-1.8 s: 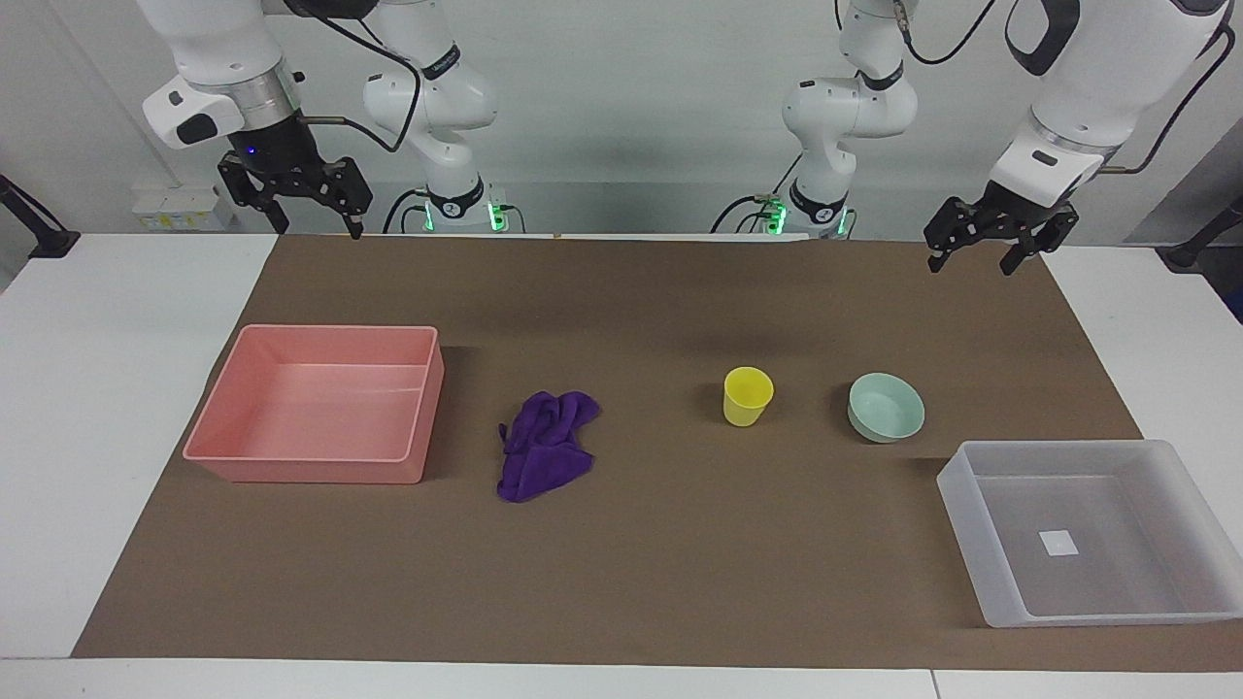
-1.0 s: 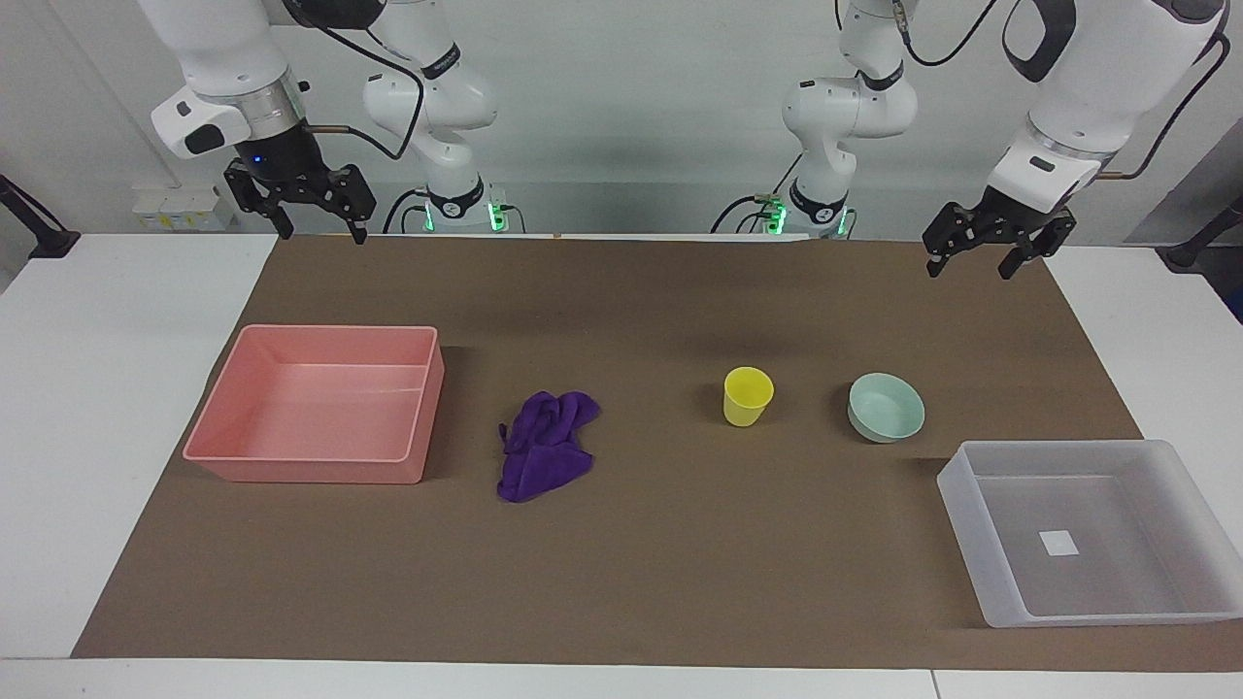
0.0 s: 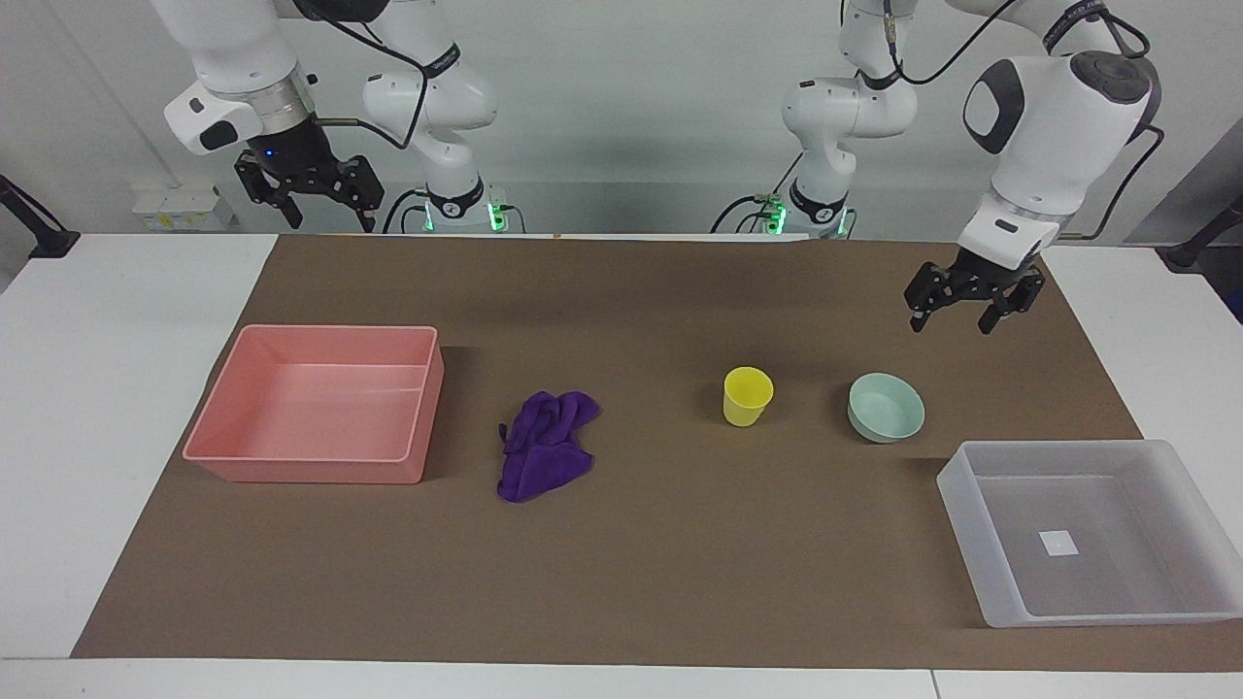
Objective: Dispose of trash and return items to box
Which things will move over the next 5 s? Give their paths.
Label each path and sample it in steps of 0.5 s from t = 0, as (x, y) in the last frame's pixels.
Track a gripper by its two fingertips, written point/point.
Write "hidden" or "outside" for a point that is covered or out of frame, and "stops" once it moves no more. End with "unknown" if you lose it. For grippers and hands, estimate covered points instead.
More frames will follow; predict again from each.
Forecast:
purple cloth: (546, 445) (546, 445) (546, 445) (546, 445) (546, 445) (540, 434) (515, 396) (457, 347) (372, 340) (331, 373) (328, 392)
mint green bowl: (886, 408) (886, 408) (886, 408) (886, 408) (886, 408) (891, 397) (916, 390) (985, 410) (1059, 460) (1085, 522) (1079, 544)
robot's left gripper: (919, 329)/(982, 330) (903, 376)/(962, 377) (897, 403)/(952, 402) (893, 412)/(945, 410) (892, 415)/(932, 413) (914, 410)/(916, 410) (949, 384)/(951, 384) (1023, 411)/(1025, 410) (1100, 454)/(1102, 454) (1128, 524)/(1130, 523) (1115, 543)/(1117, 542)
robot's right gripper: (300, 223)/(368, 227) (325, 250)/(393, 253) (429, 359)/(493, 359) (487, 426)/(545, 423) (502, 455)/(554, 452) (527, 446)/(547, 446) (512, 393)/(522, 393) (444, 343)/(454, 344) (356, 341)/(367, 341) (315, 373)/(325, 374) (315, 404)/(324, 404)

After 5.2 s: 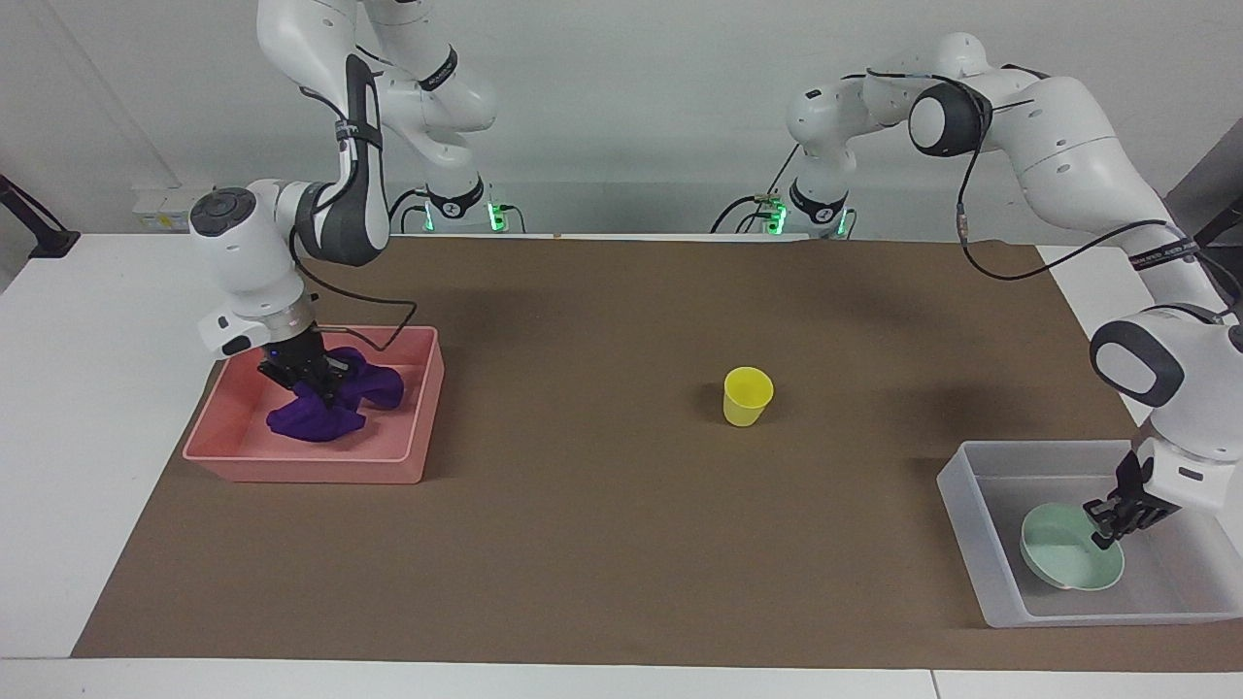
purple cloth: (332, 396) (358, 415) stops
yellow cup: (746, 396) (746, 396) (746, 396) (746, 396) (746, 396) (746, 396) (746, 396) (756, 399) (819, 411) (959, 427) (1067, 464)
robot's left gripper: (1103, 544)/(1105, 544) (1100, 541)/(1106, 540) (1098, 517)/(1150, 508) (1015, 447)/(1080, 446) (867, 408)/(928, 411) (770, 389)/(826, 396) (750, 396)/(793, 403) (763, 402)/(764, 402) (839, 414)/(840, 414) (985, 424)/(987, 424) (1102, 455)/(1104, 454)
robot's right gripper: (319, 403)/(328, 404) (306, 398)/(355, 403) (315, 346)/(376, 354) (274, 264)/(340, 273) (262, 227)/(329, 237) (270, 240)/(337, 248) stops

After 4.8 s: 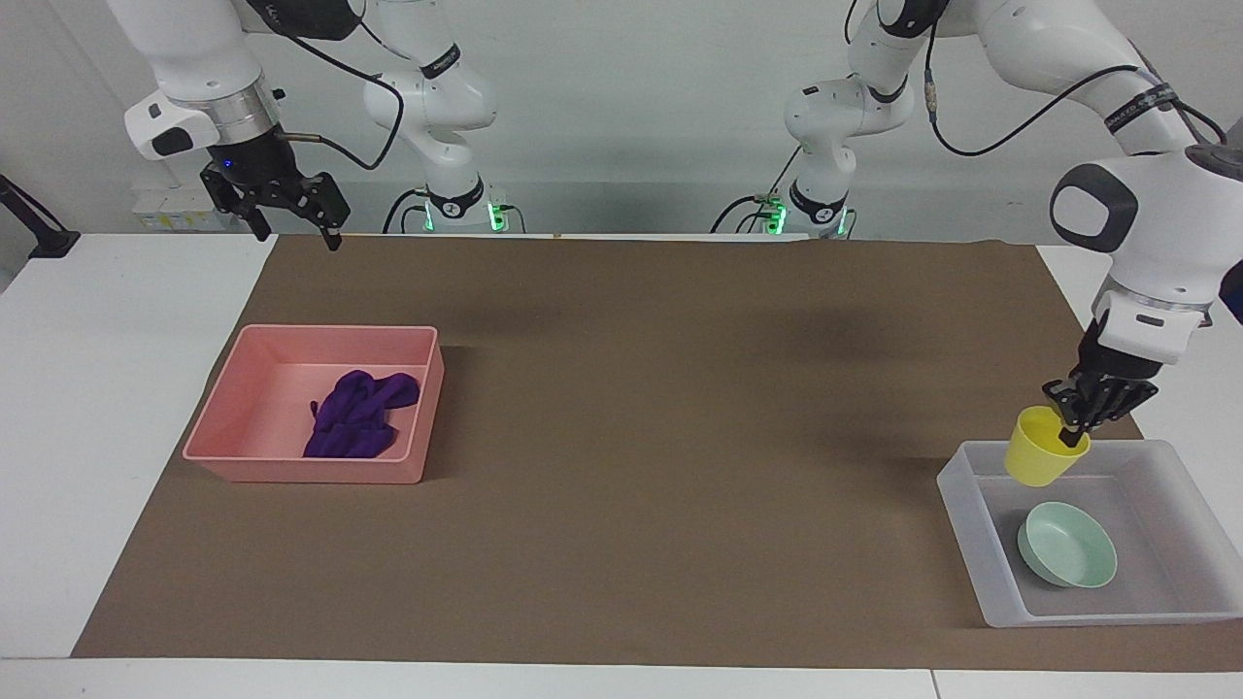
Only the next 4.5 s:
yellow cup: (1045, 447) (1101, 490) (1089, 526) (1083, 533) stops
robot's left gripper: (1068, 441)/(1070, 441) (1132, 484)/(1133, 484) (1115, 523)/(1117, 523) (1099, 531)/(1103, 531) (1080, 528)/(1133, 523) (1038, 452)/(1109, 454) (988, 360)/(1065, 368) (974, 281)/(1050, 290) (969, 249)/(1043, 259) (971, 250)/(1042, 255)

